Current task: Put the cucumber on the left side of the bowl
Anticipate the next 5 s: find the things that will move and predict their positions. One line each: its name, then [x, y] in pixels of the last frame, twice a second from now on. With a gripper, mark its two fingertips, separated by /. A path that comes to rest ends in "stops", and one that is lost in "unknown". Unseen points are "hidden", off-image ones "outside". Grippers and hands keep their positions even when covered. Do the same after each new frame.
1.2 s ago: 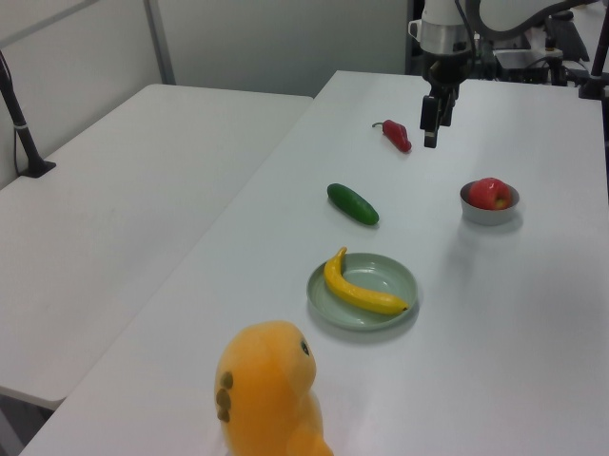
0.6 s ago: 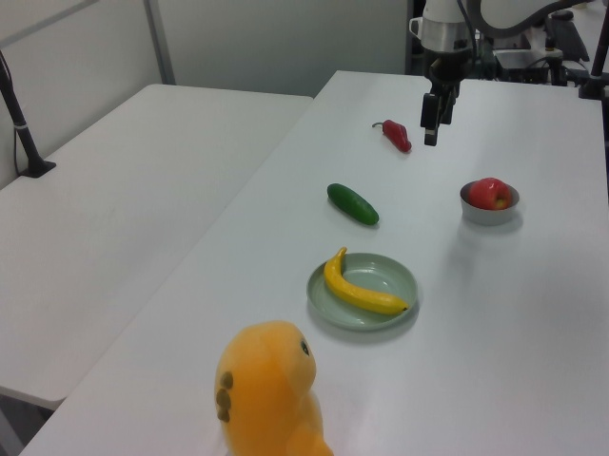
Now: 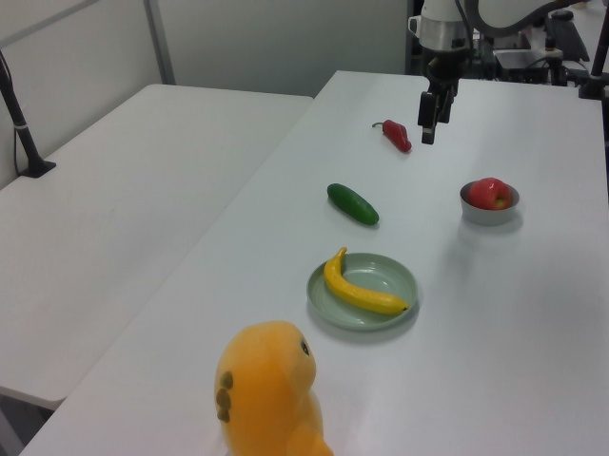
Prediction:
green cucumber: [353, 204] [353, 204] [353, 204] [353, 204] [353, 204] [352, 202] [351, 189] [370, 171] [399, 184] [433, 197] [468, 211]
gripper: [443, 124]/[429, 144] [431, 124]/[411, 140] [404, 148]/[372, 158] [378, 178]/[342, 185] [373, 197]/[338, 206] [364, 207]/[345, 212] [356, 190]/[340, 194] [380, 174]/[365, 180] [406, 183]/[394, 192] [451, 193]/[445, 205] [475, 208]/[476, 220]

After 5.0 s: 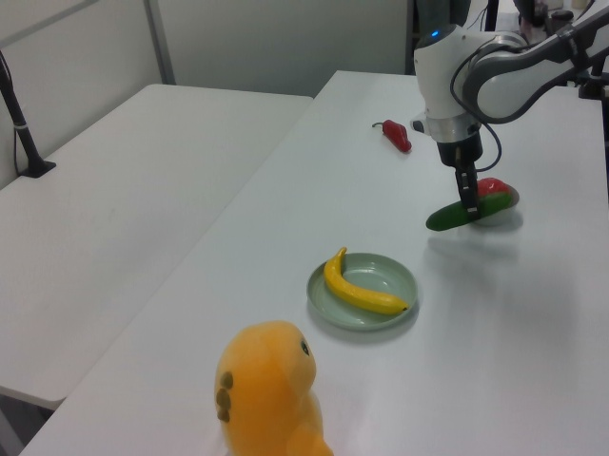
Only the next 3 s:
green cucumber: [469, 211] [476, 226] stops
gripper: [475, 208]/[476, 220] [475, 199]/[477, 222] [464, 182]/[461, 207] [440, 137]/[422, 156] [436, 114]/[414, 129] [444, 119]/[427, 138] [449, 116]/[433, 134]

